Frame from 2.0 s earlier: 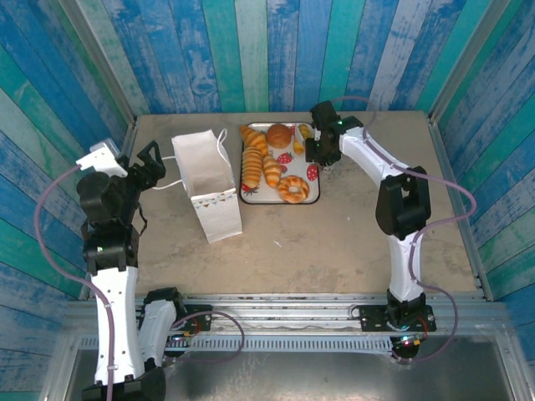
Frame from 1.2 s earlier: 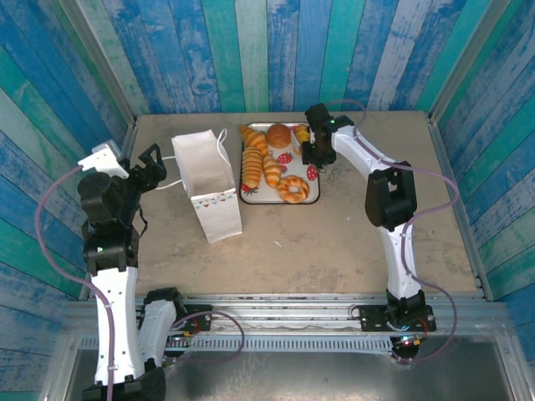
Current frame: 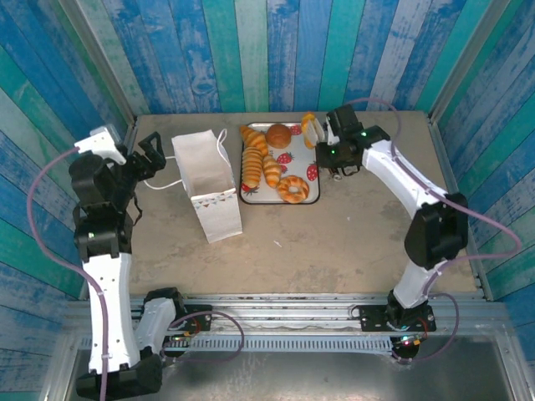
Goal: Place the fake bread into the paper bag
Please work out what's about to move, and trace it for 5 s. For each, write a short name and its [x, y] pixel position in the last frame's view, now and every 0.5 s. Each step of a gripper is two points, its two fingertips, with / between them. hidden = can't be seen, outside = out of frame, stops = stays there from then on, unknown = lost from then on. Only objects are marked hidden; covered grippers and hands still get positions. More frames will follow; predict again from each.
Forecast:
yellow braided bread: [309, 130] [298, 121] [267, 113] [214, 123] [196, 143] [196, 161] [202, 168] [205, 170] [208, 171] [207, 200] [208, 200]
white-tipped tongs: [323, 149] [319, 154] [299, 156] [253, 163] [233, 176] [230, 186] [234, 191] [236, 191] [235, 190] [235, 190] [237, 173]
robot's left gripper: [126, 146]/[157, 135] [130, 124]/[159, 116] [148, 127]/[174, 121] [156, 139]/[180, 135] [166, 143]/[179, 141] [169, 143]/[175, 142] [171, 143]/[174, 142] [171, 143]/[174, 142] [171, 143]/[174, 142] [171, 142]/[174, 142] [165, 139]/[182, 136]
robot's right gripper: [319, 160]/[326, 160] [319, 164]/[326, 163] [298, 167]/[305, 164] [249, 177]/[256, 172] [232, 192]/[238, 187] [231, 203]/[237, 198] [239, 207]/[245, 203] [238, 209]/[247, 202] [235, 210]/[249, 200] [234, 209]/[248, 199] [229, 201]/[243, 191]

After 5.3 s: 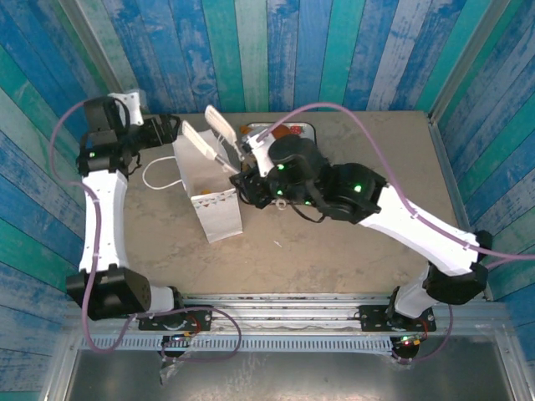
ring-shaped bread: hidden [293, 189] [293, 189] [293, 189] [293, 189] [293, 189] [293, 189] [292, 189] [297, 173] [279, 136] [249, 114]
white-tipped tongs: [239, 162] [295, 140] [320, 170] [329, 192] [325, 197] [322, 198] [320, 198] [318, 198] [324, 187] [314, 162] [291, 148]
robot's left gripper: [150, 126]/[178, 120] [134, 135]/[164, 129] [134, 147]/[164, 140] [136, 150]/[166, 143] [138, 154]/[168, 146] [139, 154]/[168, 146] [139, 155]/[169, 147] [139, 155]/[168, 148] [138, 154]/[167, 147] [142, 161]/[171, 152] [164, 171]/[184, 164]
robot's right gripper: [232, 179]/[247, 168] [288, 147]/[305, 141] [312, 185]/[327, 182] [321, 205]/[336, 204] [317, 211]/[331, 210] [316, 213]/[330, 212] [313, 209]/[325, 209] [316, 209]/[322, 208] [320, 198]/[326, 198] [323, 163]/[329, 163] [281, 157]/[287, 155]

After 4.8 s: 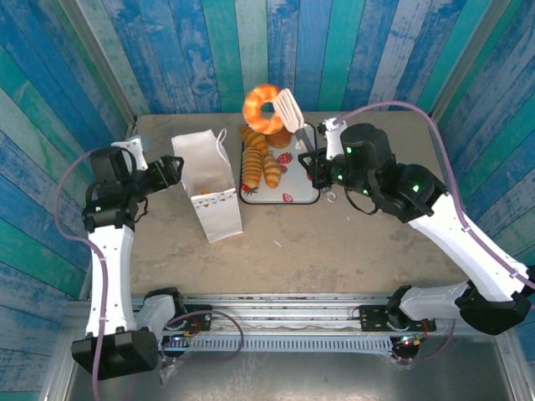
ring-shaped bread: [265, 109] [218, 123] [198, 141] [203, 160] [210, 175] [217, 192] stops
white-tipped tongs: [305, 145] [261, 154] [240, 167] [240, 180] [242, 187] [244, 190] [245, 182] [273, 155] [307, 171] [302, 197] [294, 196]
robot's left gripper: [159, 168]/[182, 160] [171, 178]/[186, 172] [171, 176]/[183, 172] [171, 176]/[181, 172] [170, 176]/[180, 172] [169, 174]/[179, 170] [168, 168]/[183, 164] [151, 154]/[178, 148] [137, 158]/[168, 154] [141, 164]/[171, 160] [142, 165]/[172, 162]
robot's right gripper: [300, 157]/[306, 155] [245, 170]/[251, 166] [237, 181]/[243, 177] [246, 195]/[252, 190] [248, 204]/[254, 198] [248, 206]/[259, 196] [242, 203]/[253, 194] [264, 165]/[277, 157] [305, 186]/[317, 185] [294, 214]/[306, 213] [285, 208]/[299, 207]

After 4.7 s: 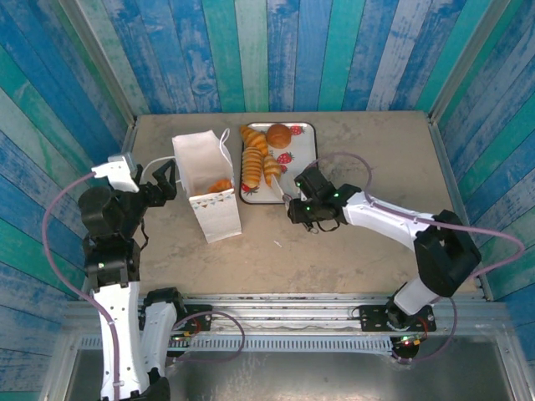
small striped bread roll: [272, 170] [272, 170] [272, 170] [270, 170] [275, 165] [273, 142] [262, 122] [218, 114] [207, 136] [196, 158] [202, 160]
white-tipped tongs: [297, 200] [291, 193] [288, 190] [287, 193] [294, 188] [297, 178] [293, 169] [265, 169] [251, 182] [237, 195] [240, 195]
robot's left gripper: [142, 165]/[172, 162] [142, 165]/[172, 162] [141, 165]/[171, 161] [141, 165]/[171, 161] [129, 162]/[161, 156] [140, 147]/[168, 137] [147, 136]/[173, 130] [160, 142]/[181, 137] [167, 143]/[179, 140] [171, 144]/[179, 141] [171, 143]/[178, 142]
robot's right gripper: [289, 214]/[302, 212] [284, 205]/[298, 204] [282, 204]/[294, 204] [284, 205]/[291, 205] [291, 198]/[298, 198] [301, 184]/[307, 183] [293, 177]/[299, 175] [262, 183]/[268, 178] [238, 196]/[244, 192] [240, 208]/[246, 203] [244, 208]/[250, 204]

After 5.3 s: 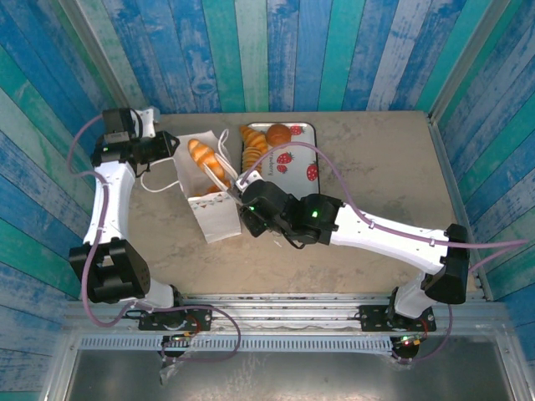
small striped bread roll: [206, 161] [214, 181] [207, 189] stops
white-tipped tongs: [242, 195] [240, 195] [239, 195] [245, 179] [275, 161] [290, 179] [287, 181] [279, 179] [272, 177] stops
robot's left gripper: [172, 143]/[178, 142] [172, 143]/[178, 142] [172, 143]/[179, 141] [167, 139]/[183, 134] [139, 130]/[170, 124] [132, 155]/[164, 149] [122, 158]/[157, 153] [116, 161]/[152, 155] stops
robot's right gripper: [242, 209]/[252, 202] [239, 211]/[253, 200] [238, 211]/[252, 201] [235, 198]/[249, 187] [274, 170]/[290, 162] [289, 189]/[303, 187] [276, 197]/[289, 198] [269, 197]/[283, 199] [265, 193]/[279, 196] [262, 193]/[275, 195] [265, 195]/[273, 196]

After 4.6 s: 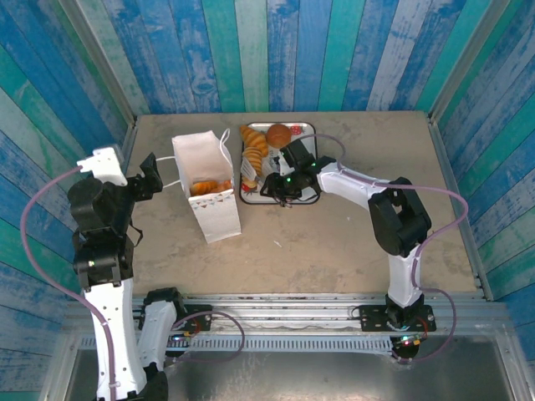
long ridged bread: [252, 167] [255, 161] [261, 150] [265, 124] [257, 104] [218, 113] [198, 131] [199, 149] [204, 160] [207, 163] [210, 166]
white-tipped tongs: [267, 176] [273, 177] [281, 174] [290, 161] [289, 154] [259, 163] [239, 175] [236, 185] stops
robot's left gripper: [116, 161]/[152, 155] [116, 162]/[152, 155] [117, 162]/[153, 156] [131, 143]/[163, 138] [147, 128]/[176, 124] [162, 139]/[186, 136] [170, 143]/[184, 141] [174, 145]/[183, 143] stops
robot's right gripper: [262, 193]/[275, 195] [266, 194]/[275, 195] [276, 186]/[284, 187] [292, 167]/[299, 167] [284, 168]/[291, 166] [255, 175]/[260, 171] [237, 193]/[243, 189] [235, 197]/[241, 193] [240, 205]/[246, 201] stops

